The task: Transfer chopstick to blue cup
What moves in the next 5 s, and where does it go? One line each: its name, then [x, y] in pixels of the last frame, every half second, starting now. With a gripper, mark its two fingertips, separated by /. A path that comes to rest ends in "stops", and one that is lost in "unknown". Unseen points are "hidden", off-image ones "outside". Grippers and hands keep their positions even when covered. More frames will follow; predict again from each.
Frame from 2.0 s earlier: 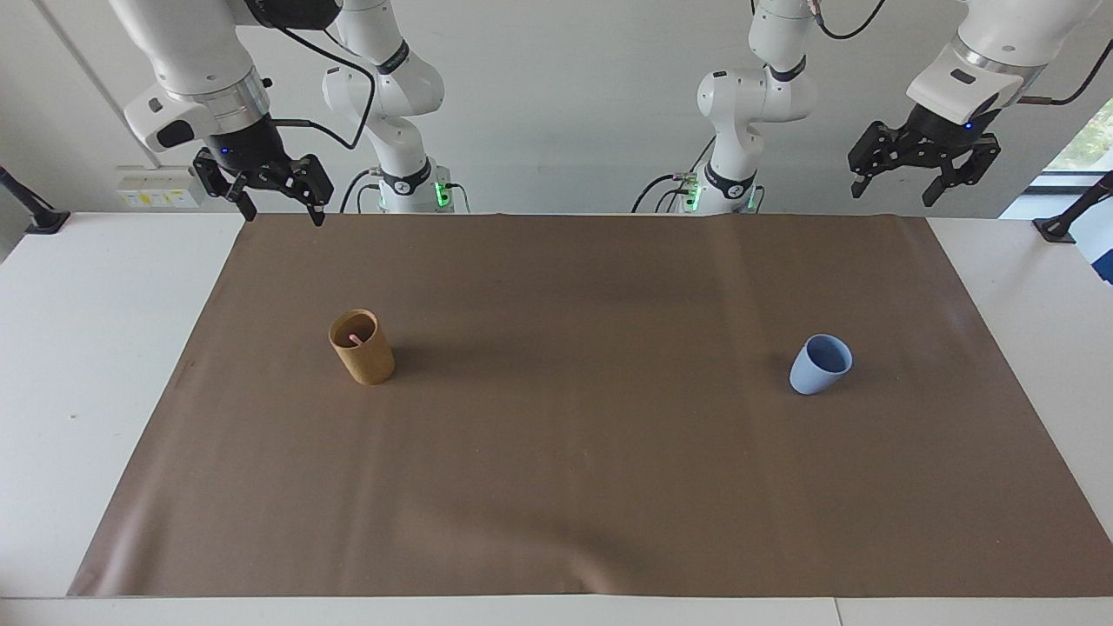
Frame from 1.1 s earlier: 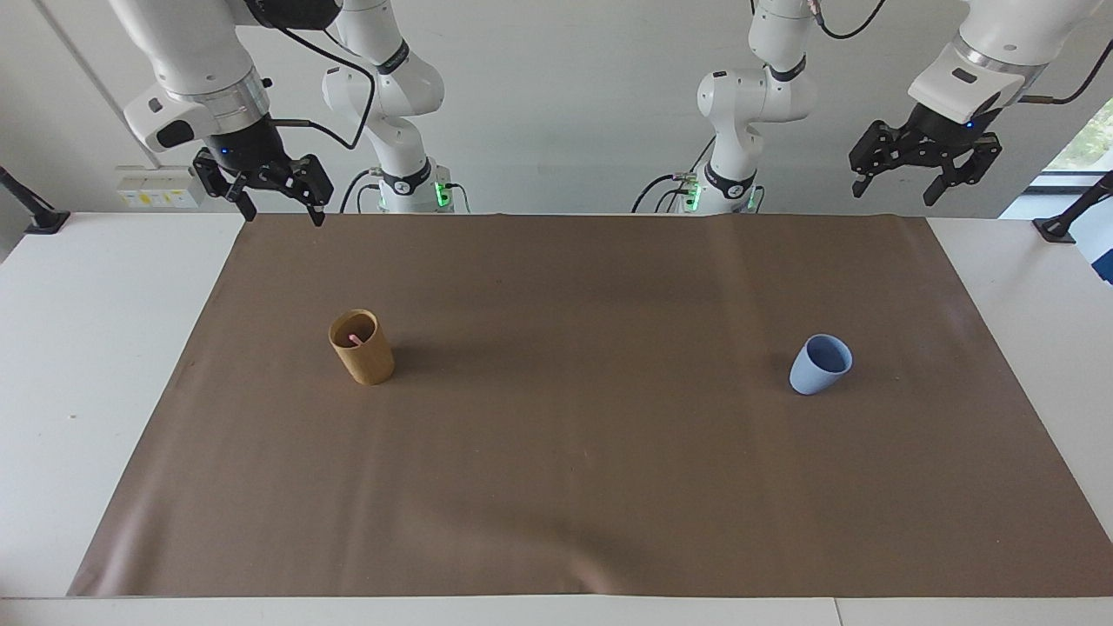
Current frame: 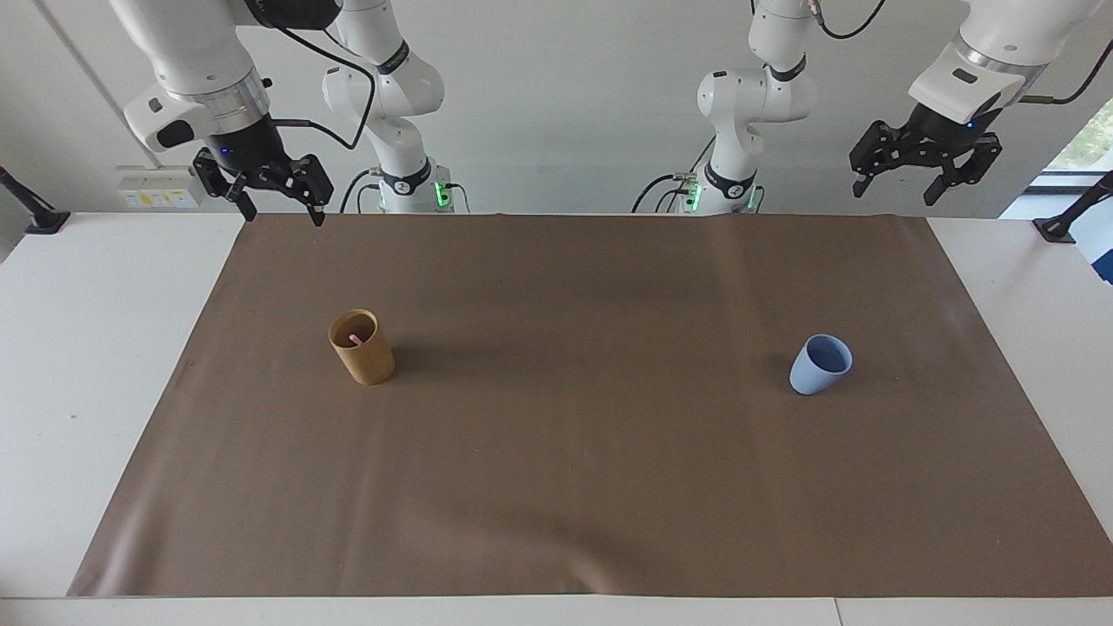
blue cup: [821, 363] [821, 363] [821, 363] [821, 363] [821, 363] [821, 363] [821, 364] [821, 365] [733, 352] [620, 330] [598, 329]
robot's left gripper: [862, 194]/[928, 201] [862, 208]/[928, 214] [868, 244]/[931, 248] [853, 297]/[911, 302] [840, 353]/[894, 358] [835, 364]/[886, 370] [831, 373]/[863, 377] [831, 369]/[833, 369] [751, 359]/[753, 359] [634, 334]/[636, 334] [604, 329]/[608, 330]

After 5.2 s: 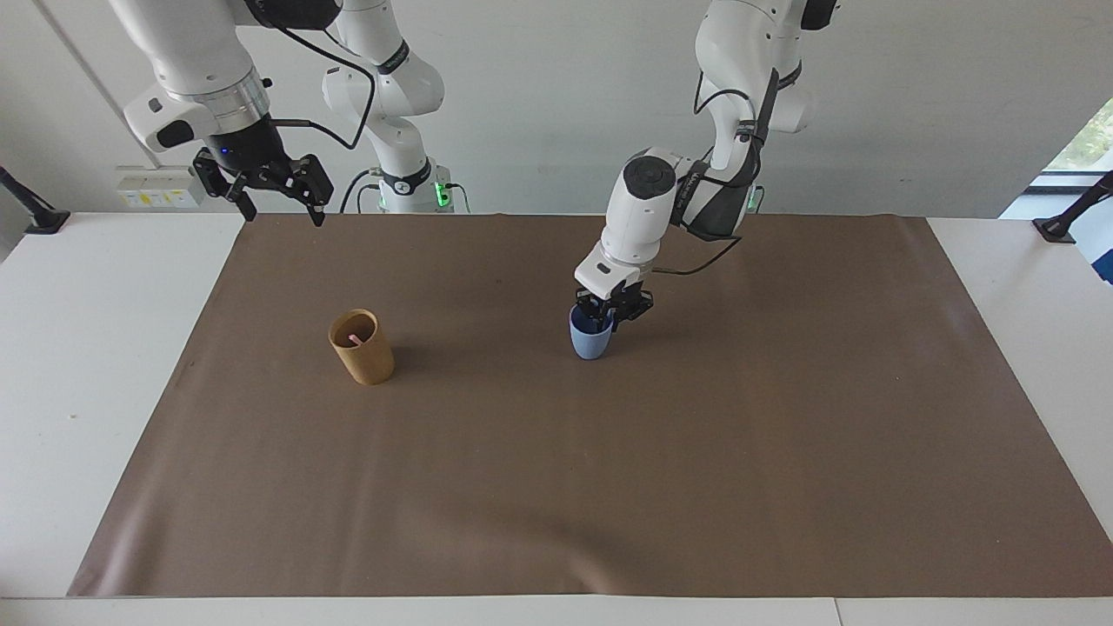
robot's left gripper: [595, 329]/[615, 330] [600, 321]/[649, 323] [720, 282]/[774, 287] [845, 232]/[907, 241] [862, 214]/[926, 222] [854, 213]/[918, 220] stops
robot's right gripper: [253, 216]/[317, 221] [253, 216]/[317, 221] [253, 216]/[317, 221] [253, 216]/[317, 221] [253, 216]/[317, 221] [253, 216]/[317, 221] [271, 259]/[335, 253] [297, 316]/[358, 301] [323, 338]/[379, 320] [347, 340]/[373, 331] [355, 338]/[360, 336]

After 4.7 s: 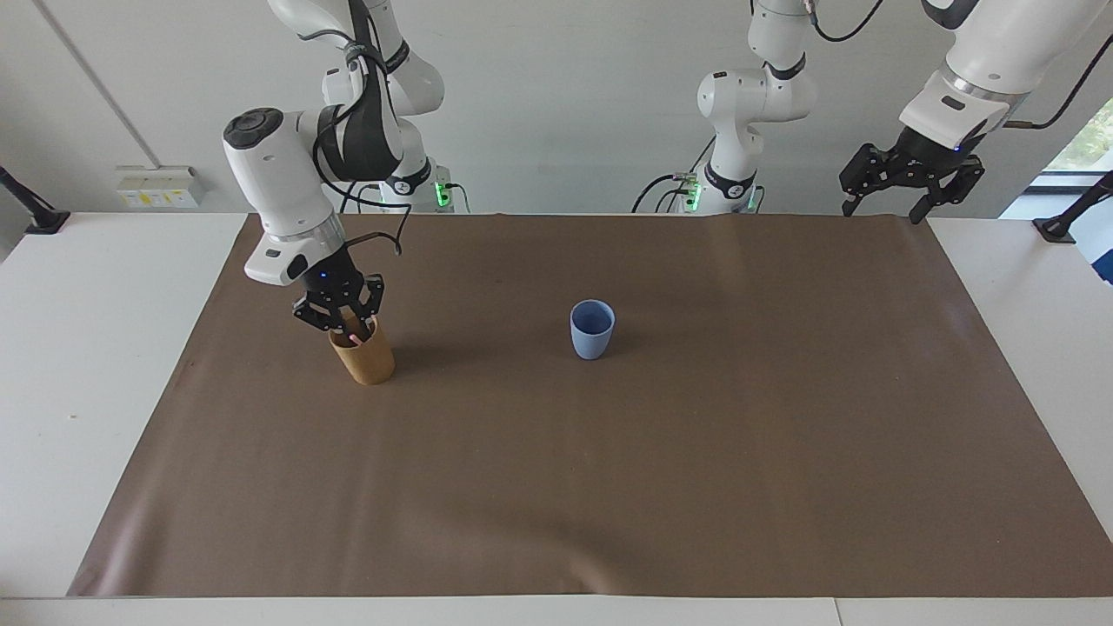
pink chopstick: [365, 349] [367, 348] [355, 328] [350, 288] [456, 270] [544, 270] [585, 288] [588, 309] [595, 334] stops
robot's right gripper: [353, 339]/[365, 335] [352, 338]/[356, 336] [337, 312]/[342, 310] [343, 278]/[348, 277] [475, 259]/[479, 257] [562, 266]/[567, 264] [589, 289]/[593, 288] [587, 301]/[591, 300] [579, 306]/[604, 299] [522, 315]/[578, 304] [397, 280]/[457, 279]

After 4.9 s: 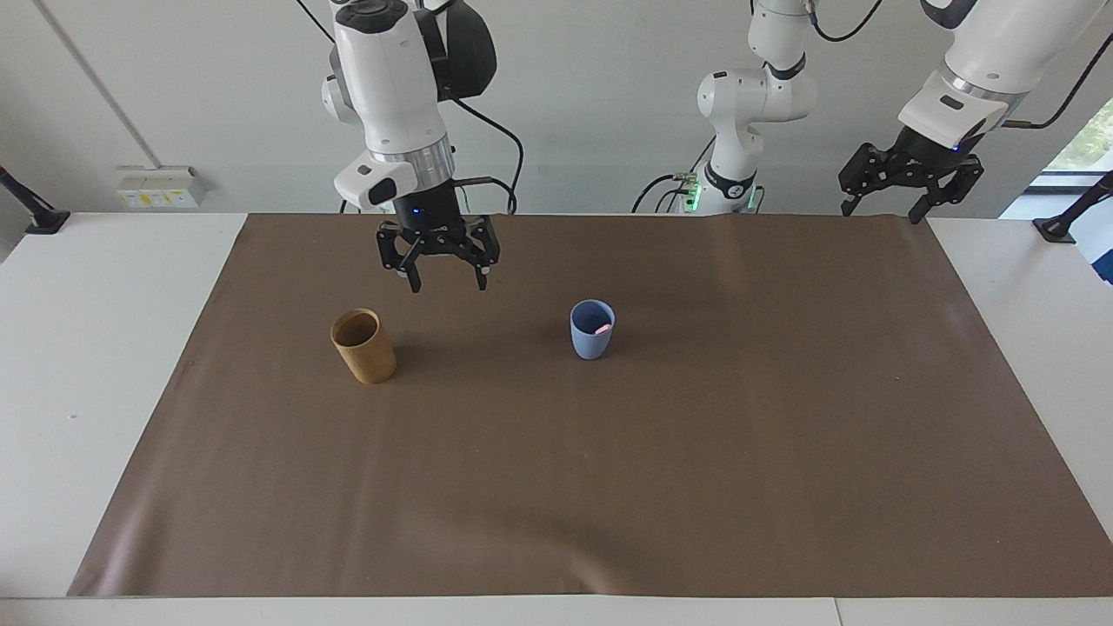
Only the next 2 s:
robot's right gripper: [422, 290]/[483, 287] [339, 252]/[400, 257] [262, 206]/[322, 213] [252, 211]/[313, 215] unknown

